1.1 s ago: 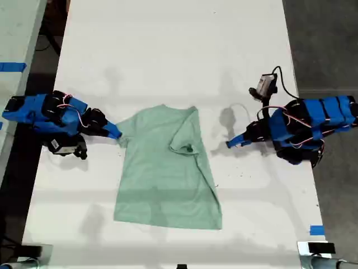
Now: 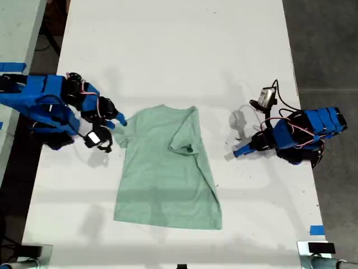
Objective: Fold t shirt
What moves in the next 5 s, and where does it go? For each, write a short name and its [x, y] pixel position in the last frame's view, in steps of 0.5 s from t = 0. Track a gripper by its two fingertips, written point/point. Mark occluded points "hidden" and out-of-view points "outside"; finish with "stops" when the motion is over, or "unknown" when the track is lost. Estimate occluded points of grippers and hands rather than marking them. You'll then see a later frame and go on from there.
left gripper: [125, 124]/[114, 127] [124, 123]/[112, 128] [121, 125]/[113, 129] [118, 129]/[115, 131] [143, 135]/[137, 136] [168, 141]/[159, 141] [156, 133]/[148, 134] [127, 121]/[122, 125] [126, 128]/[122, 133] [127, 127]/[122, 133] [129, 124]/[122, 131]

